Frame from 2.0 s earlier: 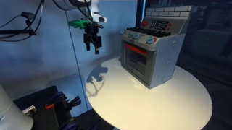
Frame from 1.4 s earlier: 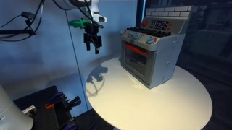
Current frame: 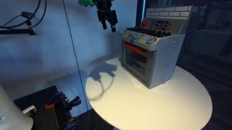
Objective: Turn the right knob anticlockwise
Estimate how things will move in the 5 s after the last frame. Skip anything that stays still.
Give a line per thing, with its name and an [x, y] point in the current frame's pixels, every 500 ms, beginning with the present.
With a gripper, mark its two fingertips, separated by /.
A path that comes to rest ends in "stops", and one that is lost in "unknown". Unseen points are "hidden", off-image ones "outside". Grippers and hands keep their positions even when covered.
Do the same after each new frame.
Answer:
gripper: [114, 32]/[106, 30] [125, 28]/[118, 24] [132, 29]/[126, 23] [133, 32]/[129, 25] [133, 32]/[129, 24] [137, 32]/[134, 23] [142, 35]/[140, 25] [146, 38]/[146, 27] [149, 38]/[150, 27] [151, 39]/[151, 28] [152, 40]/[152, 29]

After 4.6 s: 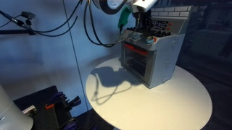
gripper: [151, 39]/[152, 28] [152, 40]/[152, 29] [152, 40]/[152, 30] [152, 40]/[152, 29] [153, 41]/[153, 34] [154, 41]/[154, 37] [154, 41]/[154, 37] [154, 41]/[153, 37] [154, 40]/[153, 37] stops

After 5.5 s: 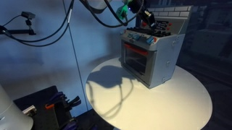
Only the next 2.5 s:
gripper: [155, 29]/[154, 29] [149, 31]/[145, 29] [138, 30]/[132, 27] [126, 30]/[122, 27] [112, 29]/[110, 27] [103, 25]/[102, 24]

